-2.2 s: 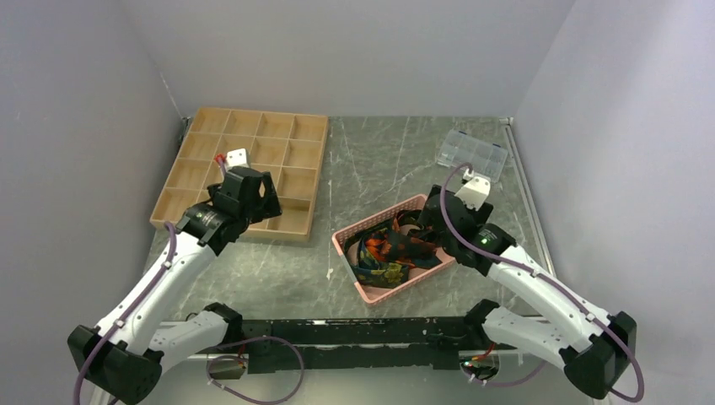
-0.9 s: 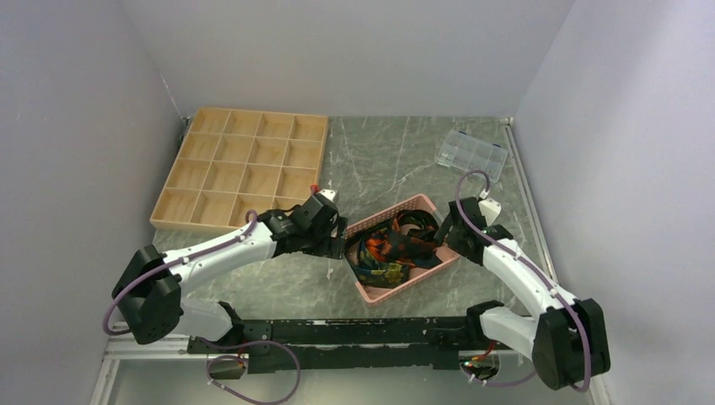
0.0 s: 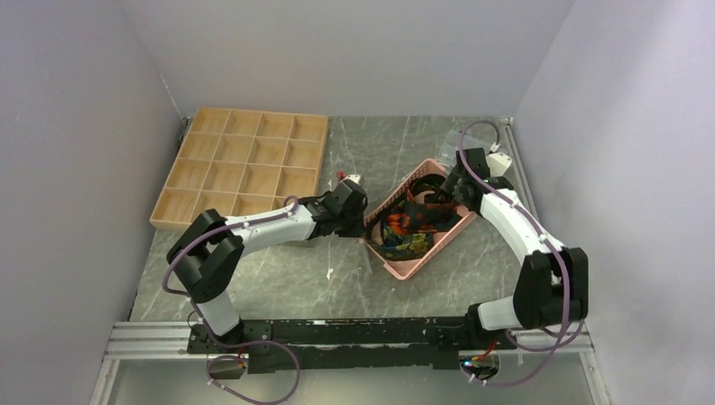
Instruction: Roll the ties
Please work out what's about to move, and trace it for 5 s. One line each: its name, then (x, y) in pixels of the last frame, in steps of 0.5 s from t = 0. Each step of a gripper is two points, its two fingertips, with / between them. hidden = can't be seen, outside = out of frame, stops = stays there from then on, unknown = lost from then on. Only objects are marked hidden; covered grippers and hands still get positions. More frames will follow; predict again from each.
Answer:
black tie with orange flowers: (416, 217) (420, 218) (418, 223) (418, 224) (420, 227) (433, 221) (453, 209) (460, 203) (443, 192) (416, 158) (385, 162)
pink plastic basket: (420, 218) (425, 220) (421, 226) (420, 227) (423, 231) (437, 225) (457, 212) (466, 206) (460, 210) stops
green and gold patterned tie: (411, 237) (415, 239) (412, 245) (411, 246) (412, 250) (428, 245) (453, 232) (465, 225) (460, 228) stops
red and navy striped tie: (404, 222) (409, 223) (407, 229) (407, 229) (408, 233) (423, 227) (446, 215) (456, 210) stops
robot's left gripper: (361, 234)/(364, 234) (363, 231)/(371, 231) (349, 225)/(371, 230) (364, 196)/(376, 212) (373, 215)/(376, 219) (386, 220)/(386, 220) (422, 214)/(422, 214) (399, 226)/(427, 230) (381, 212)/(411, 217) (316, 215)/(349, 220) (248, 210)/(283, 208)
robot's right gripper: (453, 189)/(480, 208) (461, 199)/(488, 219) (462, 210)/(488, 229) (457, 200)/(484, 220) (452, 198)/(479, 217) (460, 192)/(488, 211) (474, 188)/(501, 212) (469, 191)/(493, 214) (460, 198)/(478, 214) (451, 150)/(452, 150) (382, 152)/(383, 152)

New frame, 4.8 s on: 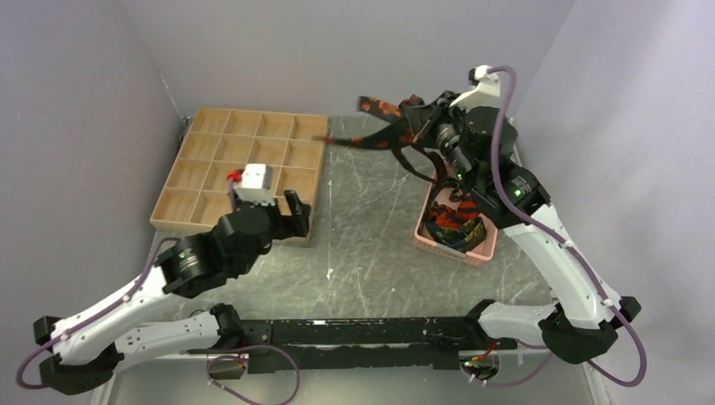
black tie with orange flowers: (400, 136) (361, 203) (346, 181) (348, 207) (351, 220) stops
pink plastic basket: (460, 210) (460, 210) (460, 210) (460, 210) (460, 210) (460, 210) (463, 207) (476, 194) (489, 184) stops
clear plastic box: hidden (474, 152) (474, 152) (474, 152) (474, 152) (474, 152) (474, 152) (477, 145) (481, 135) stops
green and gold patterned tie: (458, 229) (455, 221) (455, 219) (455, 219) (455, 219) (455, 219) (458, 216) (471, 205) (486, 198) stops
red and navy striped tie: (457, 213) (457, 213) (457, 213) (457, 213) (457, 213) (457, 213) (461, 209) (471, 197) (480, 186) stops
robot's left gripper: (274, 204)/(309, 206) (231, 219)/(266, 214) (226, 220)/(261, 214) (230, 219)/(265, 214) (251, 225)/(285, 223) (276, 236)/(308, 235) (283, 242)/(313, 241) (281, 243)/(312, 241) (271, 246)/(302, 244) (274, 251)/(306, 251) (312, 242)/(341, 249)
robot's right gripper: (409, 110)/(410, 111) (342, 203)/(343, 203) (343, 143)/(344, 142) (374, 196)/(374, 196) (388, 207)/(420, 213) (405, 217)/(430, 228) (399, 235)/(426, 250) (437, 217)/(459, 240) (455, 206)/(474, 230) (400, 211)/(428, 223) (415, 251)/(416, 251)

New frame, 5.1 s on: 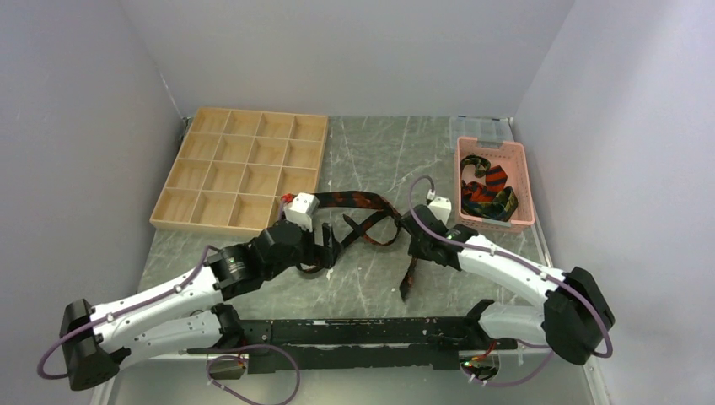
black tie with orange flowers: (359, 224) (366, 228) (368, 230) (368, 230) (368, 230) (372, 226) (375, 221) (371, 219) (370, 220) (371, 223) (383, 234)
robot's left gripper: (313, 237)/(341, 245) (282, 213)/(314, 215) (285, 231)/(315, 228) (276, 252)/(296, 243) (290, 244)/(290, 244) (279, 217)/(279, 217) (272, 197)/(272, 197) (269, 188)/(269, 188) (272, 195)/(275, 194) (279, 214)/(279, 214) (292, 277)/(292, 277)
robot's right gripper: (417, 248)/(417, 248) (440, 229)/(443, 230) (415, 240)/(438, 243) (401, 239)/(422, 241) (402, 236)/(425, 239) (405, 243)/(430, 244) (417, 243)/(443, 246) (439, 231)/(464, 241) (407, 255)/(420, 257) (381, 212)/(397, 214) (358, 219)/(374, 220)

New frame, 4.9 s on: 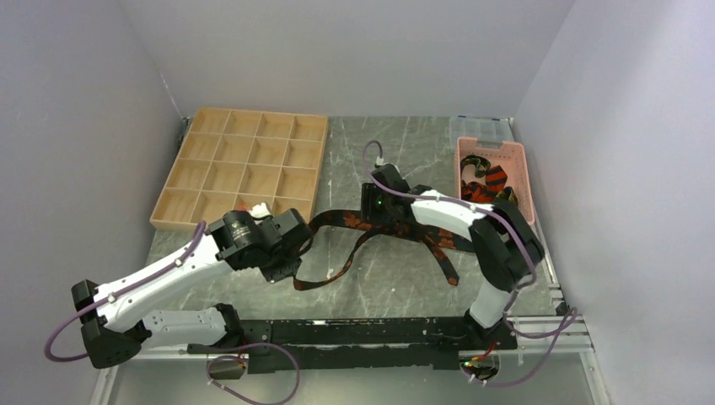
black tie with orange flowers: (382, 234) (388, 237) (382, 237) (379, 234) (376, 244) (373, 261) (371, 273) (371, 272) (374, 253) (378, 246) (379, 247)
robot's left gripper: (292, 272)/(292, 272) (334, 297)/(334, 297) (278, 265)/(278, 265) (270, 258)/(270, 258) (269, 285)/(269, 285) (265, 287)/(265, 287) (247, 268)/(247, 267) (231, 280)/(249, 260) (236, 253)/(263, 234) (255, 245)/(279, 237) (261, 260)/(279, 253)
robot's right gripper: (360, 218)/(376, 219) (366, 220)/(384, 220) (374, 216)/(394, 216) (353, 202)/(370, 202) (342, 248)/(358, 244) (351, 274)/(371, 267) (372, 252)/(393, 251) (379, 255)/(398, 258) (386, 236)/(403, 244) (398, 229)/(416, 236) (370, 242)/(389, 243)

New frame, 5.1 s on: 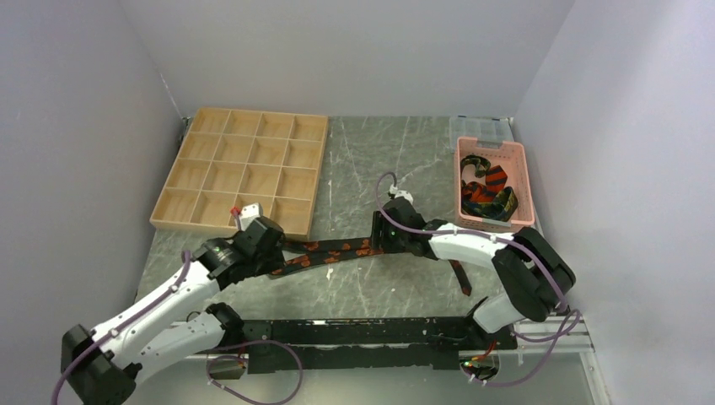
black tie with orange flowers: (380, 247) (385, 248) (396, 256) (397, 257) (397, 259) (397, 261) stops
robot's left gripper: (263, 265)/(280, 259) (246, 264)/(264, 254) (251, 259)/(268, 250) (266, 252)/(287, 249) (263, 267)/(284, 263) (270, 268)/(272, 267) (270, 260)/(286, 254) (257, 259)/(281, 246) (242, 255)/(268, 241) (236, 261)/(262, 247) (236, 263)/(262, 249)
robot's right gripper: (370, 243)/(388, 244) (375, 248)/(392, 249) (404, 255)/(423, 262) (369, 243)/(389, 243) (375, 245)/(394, 246) (391, 247)/(409, 251) (394, 254)/(412, 255) (362, 244)/(382, 241) (335, 248)/(351, 237) (313, 264)/(328, 246) (311, 260)/(318, 251)

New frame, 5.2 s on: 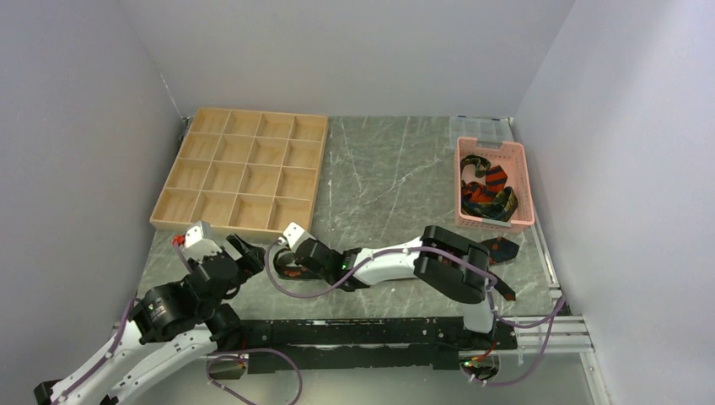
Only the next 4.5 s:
robot's left gripper: (236, 264)/(262, 249) (235, 266)/(262, 251) (232, 271)/(258, 253) (235, 270)/(261, 252) (282, 249)/(298, 243) (301, 257)/(301, 257) (290, 269)/(290, 269) (280, 261)/(281, 261) (291, 263)/(291, 263) (287, 269)/(287, 269)
robot's right gripper: (313, 257)/(315, 254) (311, 264)/(311, 263) (312, 277)/(315, 274) (322, 283)/(341, 263) (361, 259)/(370, 257) (375, 267)/(382, 268) (385, 262)/(392, 265) (389, 264)/(396, 267) (395, 265)/(402, 268) (378, 266)/(394, 268)

